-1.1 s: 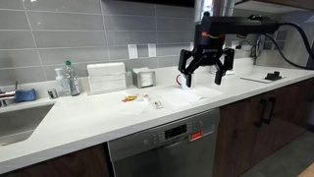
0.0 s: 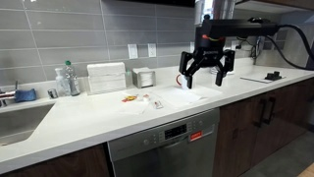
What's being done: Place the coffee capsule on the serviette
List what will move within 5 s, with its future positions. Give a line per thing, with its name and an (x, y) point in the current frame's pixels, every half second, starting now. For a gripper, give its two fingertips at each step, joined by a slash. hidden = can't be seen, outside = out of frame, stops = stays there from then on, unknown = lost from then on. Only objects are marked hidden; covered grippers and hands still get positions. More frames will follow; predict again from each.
gripper: (217, 85)/(191, 88) (197, 66)/(173, 66) (181, 64)/(160, 65) (171, 77)/(152, 79) (169, 79)/(150, 81) (168, 77)/(151, 78) (163, 85)/(146, 86) (159, 91)/(143, 92) (156, 94)/(142, 94) (154, 95)/(141, 96) (153, 97)/(141, 98)

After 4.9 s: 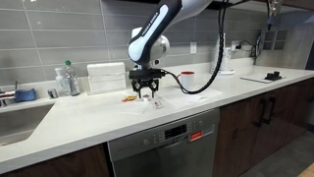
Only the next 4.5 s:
small white coffee capsule: (146, 98) (146, 98) (146, 98) (145, 95) (149, 89) (163, 85) (180, 81) (189, 81) (196, 87) (197, 91)
gripper: (153, 97)/(141, 98) (152, 99)/(142, 99) (150, 99)/(143, 100) (148, 97)/(143, 98) (152, 91)/(146, 91) (166, 87)/(161, 87) (183, 83)/(178, 81) (192, 83)/(187, 81) (199, 89)/(194, 87) (200, 90)/(192, 87)

